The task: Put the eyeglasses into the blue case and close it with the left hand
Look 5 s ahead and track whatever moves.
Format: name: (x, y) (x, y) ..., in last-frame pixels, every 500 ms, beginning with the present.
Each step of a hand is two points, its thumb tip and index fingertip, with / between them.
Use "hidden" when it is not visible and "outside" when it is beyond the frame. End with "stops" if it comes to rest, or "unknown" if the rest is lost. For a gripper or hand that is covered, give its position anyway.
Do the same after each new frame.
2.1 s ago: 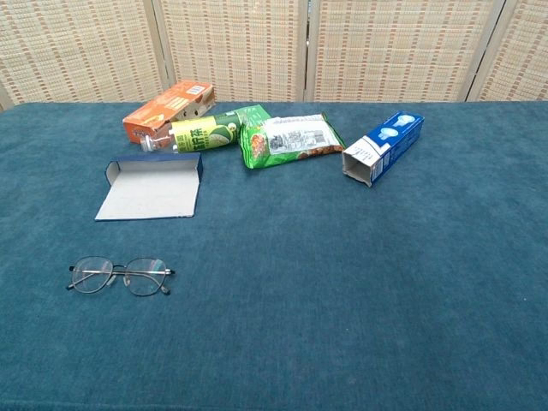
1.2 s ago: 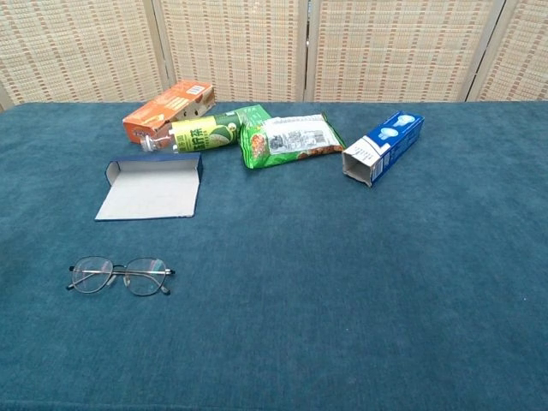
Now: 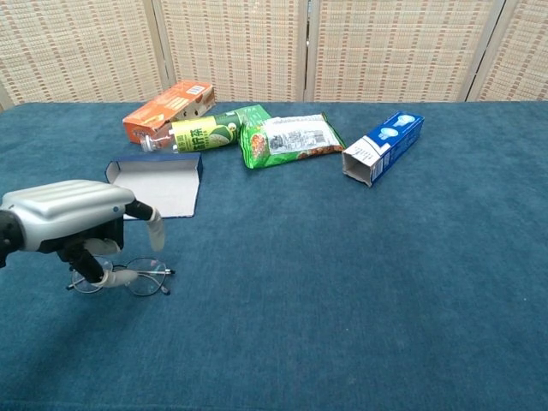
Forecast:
metal-framed eyeglasses: (120, 276) (110, 276) (109, 283) (108, 284) (105, 286) (97, 289) (97, 271) (129, 214) (150, 183) (148, 174) (153, 176)
left robot hand: (135, 274)/(158, 248) (119, 283)/(139, 260) (114, 284)/(130, 261) (112, 288)/(122, 270) (108, 284)/(113, 273) (102, 281)/(103, 275) (99, 265)/(98, 260) (131, 209)/(130, 204) (153, 178)/(153, 173) (151, 170)/(152, 164) (152, 167)/(155, 157)

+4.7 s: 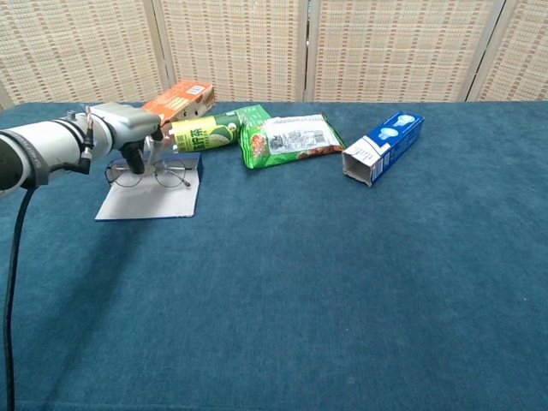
metal-framed eyeglasses: (148, 174) (156, 178) (156, 178) (156, 178) (156, 178) (153, 180) (143, 190) (131, 205) (128, 218) stops
dark blue glasses case: (152, 187) (152, 187) (152, 187) (152, 187) (152, 187) (149, 189) (139, 198) (127, 215) (123, 229) stops
left robot hand: (152, 169)/(152, 164) (152, 165)/(157, 152) (151, 160)/(155, 151) (152, 156)/(155, 150) (159, 158)/(162, 150) (165, 163)/(165, 154) (151, 173)/(151, 164) (132, 187)/(136, 177) (131, 192)/(138, 184) (120, 209)/(149, 152) (102, 237)/(144, 169)

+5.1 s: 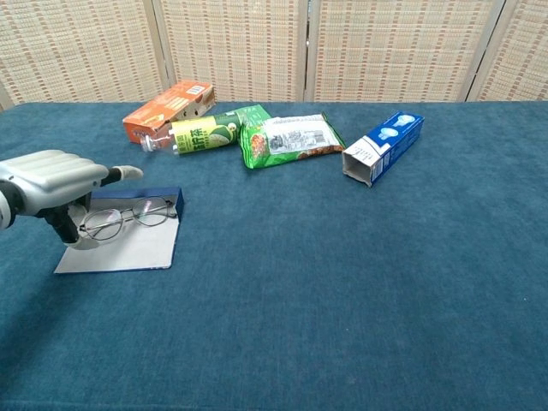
metal-framed eyeglasses: (128, 219) (128, 219) (129, 217) (132, 213) (134, 211) (134, 209) stops
left robot hand: (98, 243)/(142, 175) (102, 241)/(140, 175) (98, 235)/(134, 170) (102, 225)/(133, 160) (116, 218)/(144, 155) (138, 218)/(162, 156) (141, 218)/(162, 154) (132, 220)/(160, 151) (150, 252)/(185, 176) (160, 267)/(196, 190) (160, 270)/(190, 195)

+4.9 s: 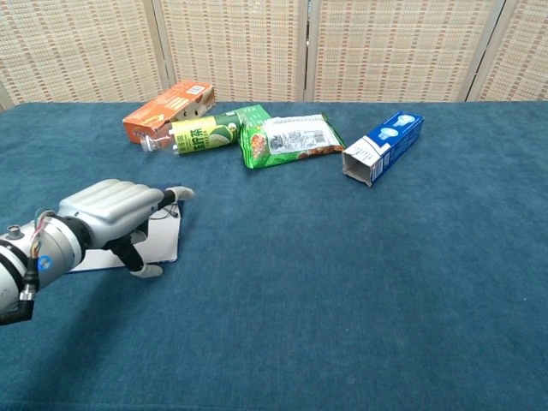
metal-framed eyeglasses: (135, 206) (134, 205) (126, 203) (119, 196) (114, 192) (111, 191) (110, 191) (109, 190) (102, 195) (74, 219) (68, 221)
dark blue glasses case: (125, 229) (124, 227) (116, 223) (108, 212) (104, 202) (103, 198) (103, 197) (103, 196) (96, 198) (70, 218) (61, 217)
left robot hand: (161, 271)/(193, 195) (155, 267)/(181, 192) (147, 260)/(171, 188) (132, 244)/(153, 183) (122, 223)/(135, 182) (106, 214)/(110, 190) (96, 210)/(93, 196) (92, 206)/(87, 196) (72, 207)/(67, 198) (28, 224)/(25, 214) (30, 212)/(29, 203)

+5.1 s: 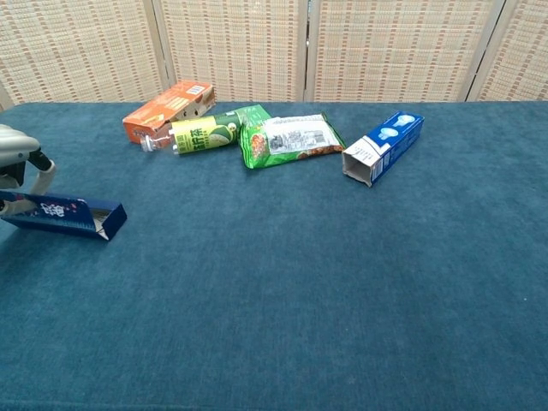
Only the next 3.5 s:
dark blue glasses case: (63, 215) (63, 207) (64, 205) (64, 205) (64, 206) (66, 207) stops
left robot hand: (34, 205)/(34, 196) (42, 188)/(49, 183) (45, 185)/(68, 163) (44, 193)/(75, 157) (47, 215)/(82, 178) (60, 217)/(81, 185) (57, 206)/(87, 148) (2, 176)/(15, 102)

